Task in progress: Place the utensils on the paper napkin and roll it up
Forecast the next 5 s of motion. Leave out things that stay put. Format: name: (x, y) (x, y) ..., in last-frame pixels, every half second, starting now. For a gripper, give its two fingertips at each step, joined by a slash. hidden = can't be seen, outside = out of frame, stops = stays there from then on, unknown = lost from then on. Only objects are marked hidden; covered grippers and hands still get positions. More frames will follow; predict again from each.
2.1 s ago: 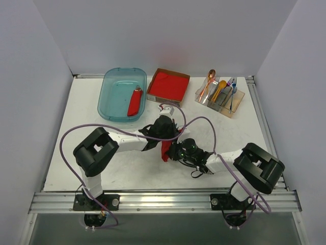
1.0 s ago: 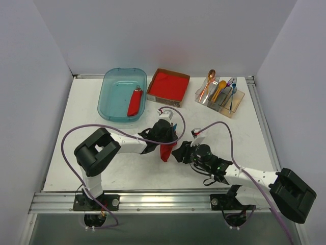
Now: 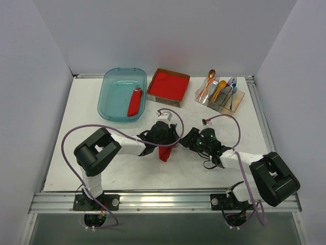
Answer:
robot's left gripper: (174, 138)/(179, 138) (174, 138)/(178, 138) (176, 137)/(176, 137) (176, 138)/(178, 138) (176, 138)/(180, 139) (178, 138)/(180, 139) (177, 138)/(181, 139) (172, 131)/(179, 133) (165, 143)/(168, 144) (166, 147)/(168, 147) (166, 148)/(168, 148)
robot's right gripper: (179, 141)/(184, 143) (180, 138)/(184, 140) (179, 137)/(183, 140) (175, 131)/(180, 134) (174, 132)/(178, 135) (173, 135)/(175, 138) (173, 137)/(173, 138) (173, 137)/(174, 138) (174, 137)/(174, 138) (173, 135)/(176, 137) (175, 134)/(181, 139)

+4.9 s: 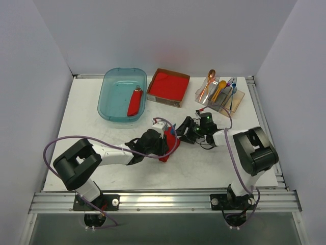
robot's left gripper: (166, 147)/(169, 148) (165, 147)/(168, 148) (165, 147)/(168, 148) (156, 143)/(168, 147) (153, 154)/(165, 158) (155, 155)/(161, 157) (153, 153)/(165, 157) (156, 151)/(169, 155) (152, 156)/(162, 158) (154, 155)/(162, 157) (155, 155)/(163, 156)
robot's right gripper: (173, 134)/(179, 138) (172, 137)/(179, 141) (174, 140)/(175, 141) (174, 140)/(175, 140) (173, 139)/(174, 139) (174, 139)/(174, 140) (174, 139)/(175, 140) (174, 139)/(174, 139) (174, 139)/(174, 139) (175, 140)/(176, 141) (176, 144)/(177, 145)

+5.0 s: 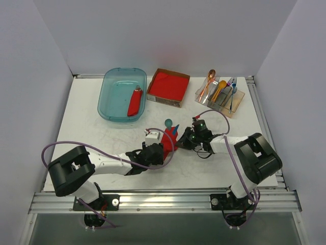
robot's left gripper: (155, 155)/(163, 156) (155, 155)/(163, 156) (152, 155)/(161, 157) (160, 144)/(161, 144) (166, 146)/(166, 146) (161, 155)/(161, 155) (162, 148)/(162, 148) (167, 153)/(167, 153) (162, 159)/(163, 159) (158, 141)/(167, 143) (158, 143)/(170, 146)

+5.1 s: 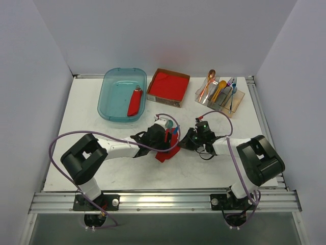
robot's left gripper: (158, 144)/(170, 147) (158, 143)/(170, 146) (159, 143)/(171, 146) (159, 142)/(172, 146) (161, 141)/(173, 144) (162, 140)/(174, 143) (163, 140)/(174, 142) (164, 139)/(175, 141) (163, 139)/(175, 141) (157, 142)/(169, 145) (156, 143)/(168, 148)

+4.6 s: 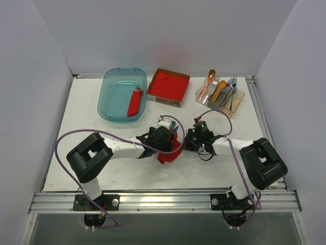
robot's left gripper: (157, 143)/(169, 146) (154, 142)/(167, 146) (151, 141)/(164, 145) (156, 138)/(168, 143) (161, 142)/(170, 147) stops
robot's right gripper: (180, 146)/(181, 147) (179, 147)/(180, 147) (179, 147)/(180, 148) (179, 147)/(180, 148) (180, 148)/(181, 148) (178, 149)/(179, 149) (179, 144)/(183, 146) (171, 136)/(178, 138) (170, 136)/(176, 136) stops

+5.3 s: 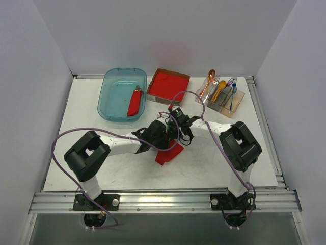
robot's left gripper: (159, 143)/(169, 146) (160, 142)/(169, 146) (160, 142)/(169, 146) (160, 142)/(169, 145) (162, 143)/(170, 147) (162, 144)/(170, 147) (161, 145)/(170, 148) (158, 148)/(167, 151) (156, 148)/(166, 152) (156, 148)/(166, 152) (148, 148)/(158, 150)

